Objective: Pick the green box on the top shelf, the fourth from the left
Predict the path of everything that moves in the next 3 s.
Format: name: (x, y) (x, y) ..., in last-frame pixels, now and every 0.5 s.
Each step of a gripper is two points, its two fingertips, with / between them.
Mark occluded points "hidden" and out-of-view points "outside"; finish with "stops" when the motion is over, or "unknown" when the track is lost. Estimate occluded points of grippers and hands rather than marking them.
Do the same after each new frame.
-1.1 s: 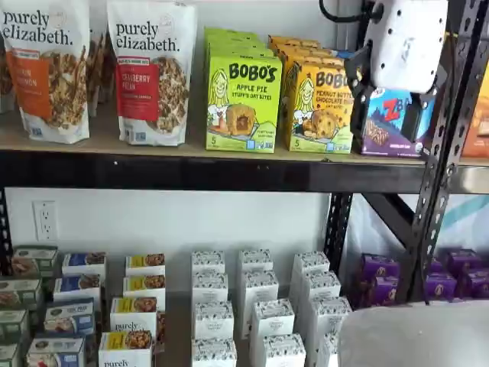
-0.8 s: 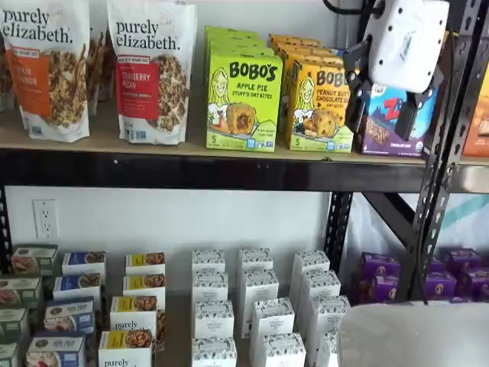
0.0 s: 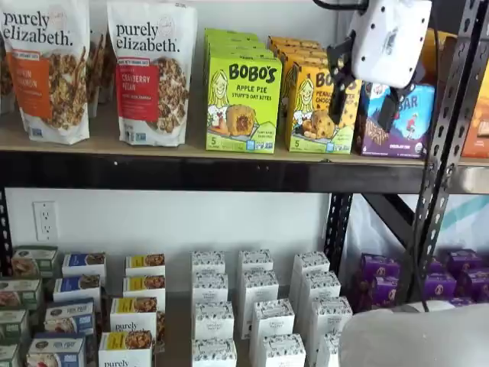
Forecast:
white gripper with black fingers: (335, 121)/(384, 128) (316, 112)/(364, 121) (300, 106)/(348, 114) (286, 98)/(334, 106) (270, 90)/(317, 97) (256, 83)/(302, 90) (251, 84)/(297, 91)

